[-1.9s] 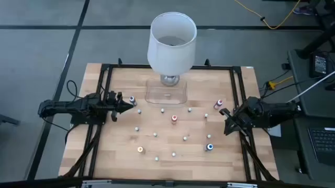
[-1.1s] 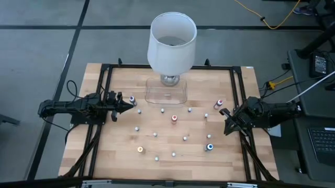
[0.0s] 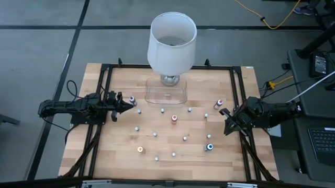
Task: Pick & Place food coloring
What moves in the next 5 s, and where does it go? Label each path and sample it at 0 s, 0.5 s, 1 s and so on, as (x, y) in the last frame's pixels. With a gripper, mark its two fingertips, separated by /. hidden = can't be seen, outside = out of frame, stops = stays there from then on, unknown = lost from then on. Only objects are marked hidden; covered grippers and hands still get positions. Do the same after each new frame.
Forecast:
robot's left gripper: (134, 106)/(134, 107) (134, 106)/(134, 107) (134, 106)/(134, 107) (134, 105)/(134, 105) (130, 90)/(130, 90) (119, 80)/(120, 80) (126, 80)/(128, 82) (131, 83)/(135, 88) (126, 92)/(130, 100) (130, 97)/(133, 105) (131, 96)/(135, 104)

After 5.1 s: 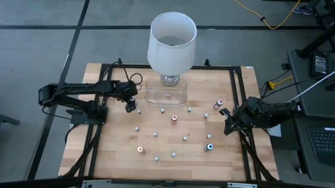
purple food coloring bottle: (133, 101) (134, 101) (134, 101) (141, 84) (150, 91) (152, 94) (153, 96) stops
robot's left gripper: (132, 96)/(135, 104) (132, 98)/(135, 105) (133, 99)/(135, 102) (141, 82)/(143, 86) (149, 89)/(151, 93) (152, 93)/(153, 97) (152, 93)/(153, 97) (153, 95)/(153, 99) (153, 98)/(153, 102) (153, 95)/(152, 101) (155, 87)/(154, 93)

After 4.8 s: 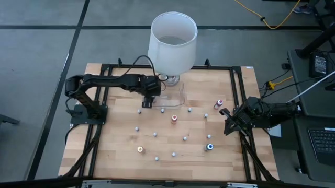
robot's left gripper: (155, 91)/(154, 98) (147, 84)/(148, 92) (122, 87)/(124, 93) (127, 103)/(129, 108) (132, 109)/(135, 114) (138, 109)/(140, 115) (140, 110)/(142, 115) (140, 111)/(141, 114) stops

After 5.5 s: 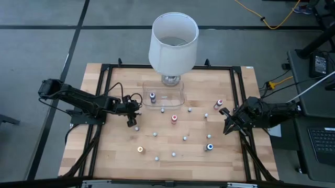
small white-capped vial: (140, 112) (140, 112) (140, 112) (142, 111) (150, 98) hidden hidden hidden hidden hidden hidden
table lamp with white shade: (173, 48) (173, 48) (173, 48) (173, 48) (173, 48) (176, 49) (178, 54) (177, 57) stops
robot's left gripper: (138, 110)/(139, 114) (140, 110)/(140, 114) (140, 111)/(141, 114) (141, 111)/(142, 113) (150, 97)/(151, 99) (164, 90)/(164, 92) (169, 92)/(169, 95) (167, 90)/(167, 92) (165, 94)/(165, 96) (166, 100)/(165, 102) (166, 102)/(165, 104)

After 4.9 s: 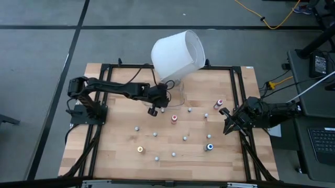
robot's left gripper: (166, 101)/(166, 103) (167, 102)/(166, 104) (167, 102)/(166, 104) (167, 103)/(166, 105) (166, 103)/(166, 105) (167, 101)/(165, 105) (167, 99)/(166, 103) (162, 95)/(161, 99) (154, 100)/(155, 105) (153, 113)/(156, 116) (157, 117)/(163, 122)

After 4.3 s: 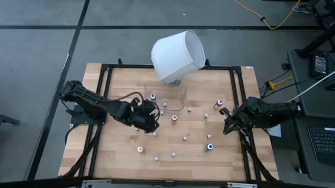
robot's left gripper: (152, 110)/(155, 114) (155, 118)/(159, 122) (158, 115)/(165, 120) (161, 112)/(168, 116) (160, 112)/(167, 116) (161, 111)/(166, 114) (162, 111)/(165, 113) (162, 112)/(165, 114) (163, 113)/(164, 114) (165, 115)/(166, 116) (168, 104)/(170, 106)

